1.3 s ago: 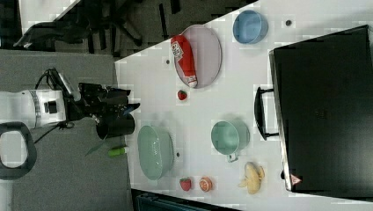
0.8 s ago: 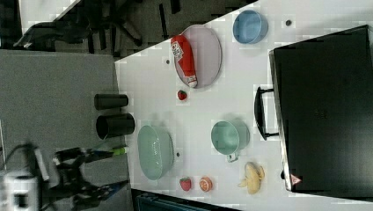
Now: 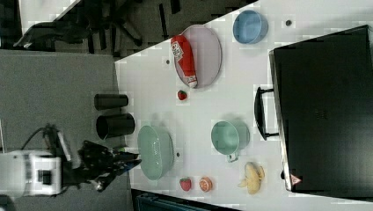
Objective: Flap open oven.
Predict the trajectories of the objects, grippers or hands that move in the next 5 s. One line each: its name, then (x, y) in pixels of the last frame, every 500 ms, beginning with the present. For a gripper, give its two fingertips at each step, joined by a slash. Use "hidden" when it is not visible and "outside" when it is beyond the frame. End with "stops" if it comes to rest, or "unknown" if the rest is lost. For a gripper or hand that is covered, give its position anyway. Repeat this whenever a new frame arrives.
oven door with black handle: (274, 114) (274, 114) (274, 114) (274, 114) (273, 114) (273, 114) (270, 113) (263, 112) stops
green mug: (230, 138) (230, 138) (230, 138) (230, 138) (230, 138) (230, 138) (230, 138) (229, 139) (229, 143) (230, 146) (230, 146)
robot gripper: (139, 155)/(141, 161) (177, 140)/(180, 145) (216, 127)/(218, 130) (255, 113)/(255, 117) (263, 112)/(263, 115) (271, 111)/(271, 114) (268, 111)/(268, 113) (251, 110)/(251, 113) (249, 112)/(249, 115) (248, 113)/(248, 116) (227, 105)/(228, 108)

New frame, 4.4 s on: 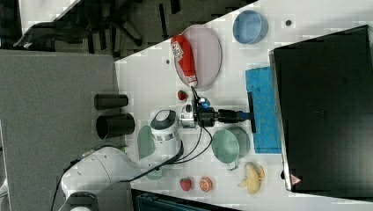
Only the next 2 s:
robot gripper: (252, 115)/(252, 117) (231, 106)/(232, 109) (211, 98)/(212, 102) (186, 93)/(188, 97) (167, 92)/(169, 96)

